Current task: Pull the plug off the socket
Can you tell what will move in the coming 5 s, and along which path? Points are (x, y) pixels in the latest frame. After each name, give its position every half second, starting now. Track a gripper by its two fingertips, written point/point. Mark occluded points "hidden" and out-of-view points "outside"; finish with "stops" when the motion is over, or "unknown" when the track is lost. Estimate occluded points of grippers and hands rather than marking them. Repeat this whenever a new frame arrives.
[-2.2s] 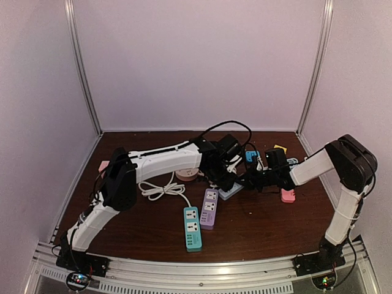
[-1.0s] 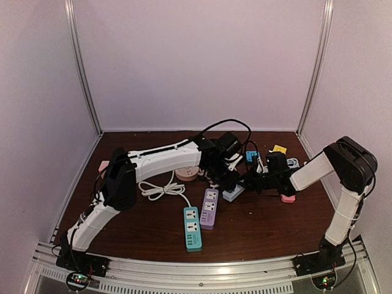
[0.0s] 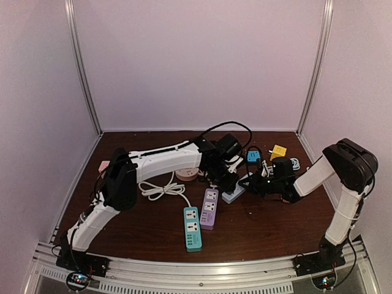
black plug adapter: (230, 187) (230, 186) (230, 187) (230, 186) (234, 157) (188, 145) (159, 137) (153, 150) (156, 155) stops
robot's left gripper: (228, 186)/(233, 189) (228, 186)/(234, 188) (229, 187)/(234, 190) (229, 185)/(234, 189) (238, 156)/(243, 160) (189, 146)/(196, 147) (156, 135)/(160, 134) (153, 150)/(157, 148) (154, 154)/(158, 152) (151, 156)/(160, 152) (143, 149)/(158, 144)
robot's right gripper: (240, 184)/(240, 184) (240, 184)/(240, 184) (241, 185)/(241, 185) (241, 184)/(241, 184) (242, 185)/(242, 185) (243, 180)/(245, 181) (246, 158)/(257, 164) (251, 155)/(265, 161) (251, 155)/(266, 161) (250, 156)/(266, 162) (252, 156)/(271, 162)

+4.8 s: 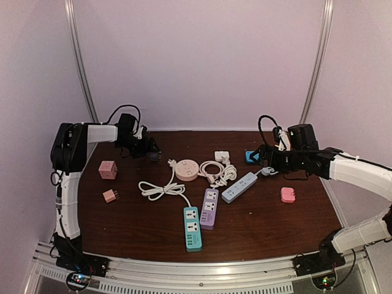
robot's left gripper: (146, 155)/(159, 150) (143, 136)/(161, 134) (125, 138)/(146, 139) (110, 142)/(131, 144) (102, 150)/(124, 151) (85, 154)/(107, 154) (84, 162)/(106, 162) (90, 158)/(111, 161) stops
robot's right gripper: (251, 156)/(268, 163) (256, 154)/(275, 161) (270, 154)/(292, 157) (298, 152)/(320, 157) (303, 160)/(324, 165) (297, 157)/(318, 159) stops

